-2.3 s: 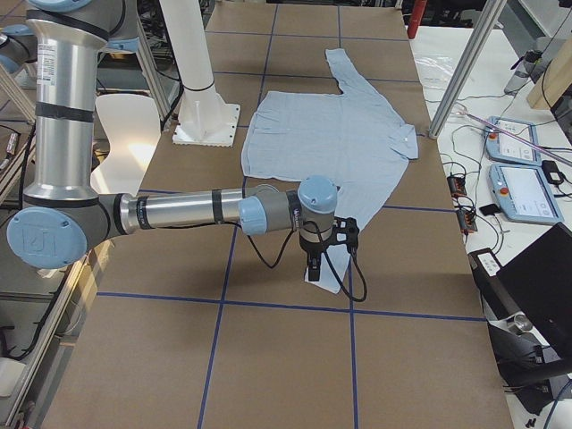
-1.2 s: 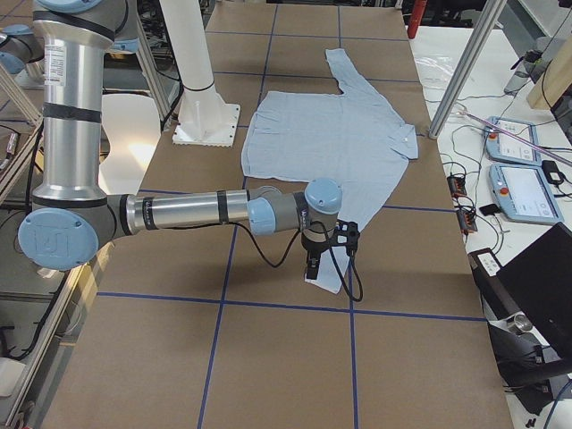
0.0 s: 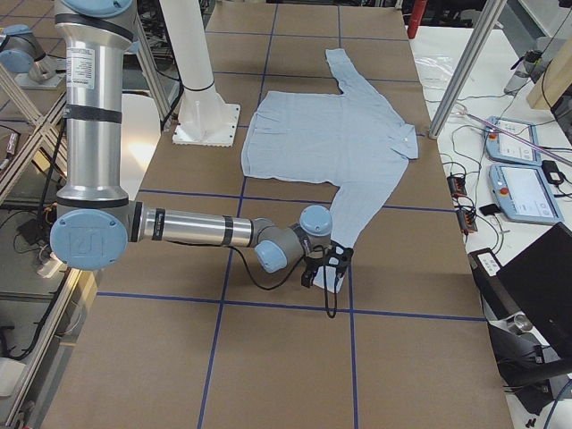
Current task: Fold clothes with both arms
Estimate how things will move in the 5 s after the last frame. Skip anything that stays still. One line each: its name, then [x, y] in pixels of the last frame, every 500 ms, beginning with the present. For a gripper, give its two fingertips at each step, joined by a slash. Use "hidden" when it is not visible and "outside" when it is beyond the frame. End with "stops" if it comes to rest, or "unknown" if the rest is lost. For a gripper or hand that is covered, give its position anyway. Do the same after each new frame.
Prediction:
light blue shirt: [333, 147] [333, 147] [333, 147] [333, 147] [333, 147] [333, 145] [333, 143] [332, 140] [331, 138] stops
robot's right gripper: [321, 260]/[311, 283] [317, 263]/[307, 284] [314, 263]/[305, 282] [313, 268]/[307, 279] [310, 267]/[310, 268] [318, 240]/[317, 241] [342, 190]/[341, 191] [358, 138]/[357, 139] [360, 107]/[360, 108] [360, 98]/[359, 99] [358, 95]/[353, 102]

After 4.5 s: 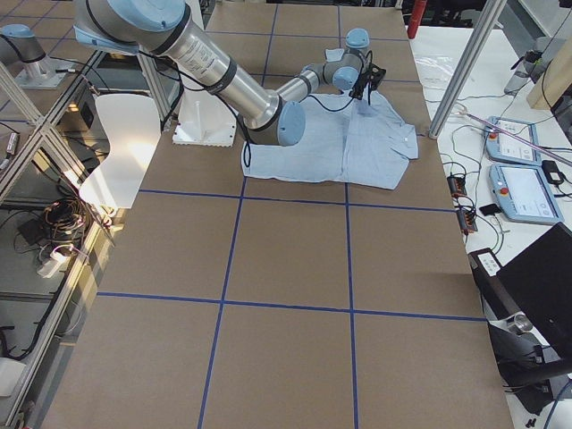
robot's left gripper: outside outside [325, 2]/[322, 9] [331, 24]/[331, 29] [331, 36]/[332, 42] [330, 44]/[330, 49] [329, 47]/[329, 51] [327, 47]/[328, 52] [326, 49]/[327, 53] [326, 51]/[326, 51] [335, 52]/[335, 52]
robot's right gripper: [360, 98]/[359, 99] [358, 95]/[353, 102] [358, 84]/[348, 99] [361, 98]/[349, 113] [365, 124]/[353, 141] [364, 134]/[353, 152] [365, 135]/[353, 153] [365, 135]/[354, 153] [366, 133]/[354, 151] [365, 132]/[353, 150] [367, 138]/[355, 157]

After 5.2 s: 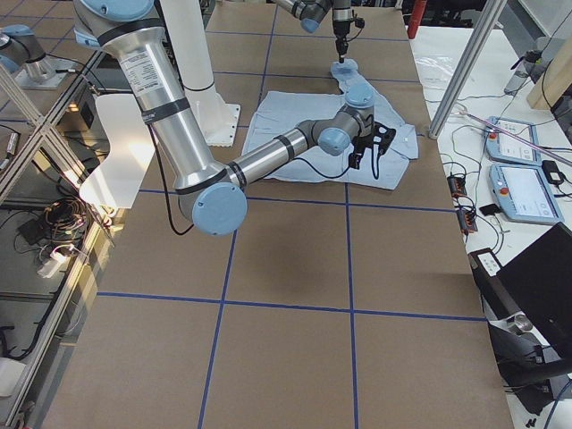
robot's left gripper: [340, 61]/[340, 61] [349, 90]/[349, 90] [341, 117]/[342, 117] [331, 122]/[335, 125] [320, 103]/[325, 105] [314, 79]/[315, 83] stops
robot's right gripper: [368, 147]/[356, 166] [367, 177]/[357, 197] [365, 189]/[354, 208] [365, 189]/[353, 209] [332, 176]/[321, 195] [286, 161]/[274, 177] [259, 160]/[247, 172] [256, 168]/[243, 180] [255, 171]/[244, 181] [253, 174]/[246, 180] [249, 176]/[249, 176]

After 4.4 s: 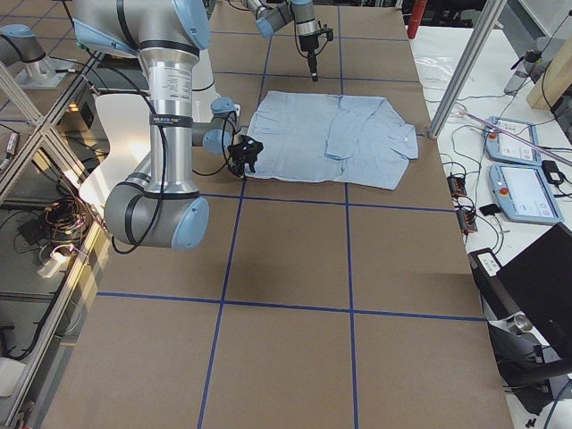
robot's left gripper: [315, 77]/[316, 82] [315, 77]/[316, 82] [311, 78]/[312, 83] [284, 84]/[286, 90] [267, 89]/[269, 97] [265, 92]/[267, 99] [266, 95]/[267, 99] [267, 94]/[267, 94] [255, 85]/[255, 85] [248, 77]/[248, 77] [272, 64]/[272, 64]
robot's right gripper: [254, 172]/[245, 181] [249, 176]/[249, 176] [247, 176]/[247, 176] [244, 178]/[244, 178] [244, 178]/[244, 178] [244, 177]/[244, 177] [244, 176]/[244, 176] [244, 176]/[244, 176] [244, 174]/[244, 174] [242, 168]/[242, 168] [263, 155]/[263, 156]

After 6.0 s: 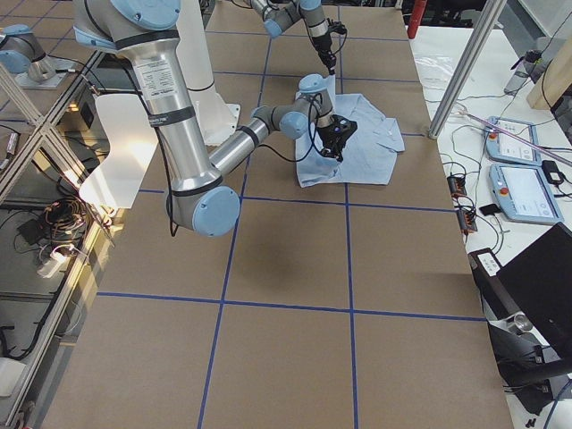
robot's left gripper: [331, 74]/[331, 74] [351, 79]/[352, 79] [358, 84]/[358, 84] stops
robot's right gripper: [337, 161]/[337, 161] [369, 165]/[369, 166] [379, 171]/[379, 171] [381, 179]/[381, 179] [379, 182]/[379, 182] [380, 181]/[379, 182] [375, 164]/[365, 176] [345, 163]/[331, 177] [335, 171]/[319, 184] [330, 177]/[319, 186] [320, 183]/[320, 183]

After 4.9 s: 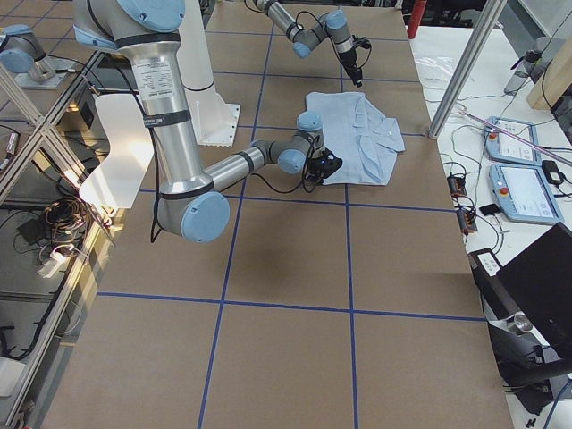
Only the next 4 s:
light blue shirt: [352, 139] [334, 147] [316, 154] [290, 160] [274, 164] stops
robot's left gripper: [356, 84]/[360, 87] [356, 84]/[360, 86] [347, 83]/[350, 85] [317, 88]/[321, 90] [292, 100]/[297, 101] [283, 106]/[289, 110] [283, 110]/[289, 114] [286, 112]/[290, 116] [290, 113]/[293, 116]
robot's right gripper: [321, 183]/[321, 183] [309, 180]/[309, 180] [255, 168]/[255, 168] [202, 162]/[201, 163] [224, 158]/[209, 169] [297, 158]/[282, 174] [330, 161]/[314, 177] [335, 166]/[320, 181] [336, 168]/[321, 183]

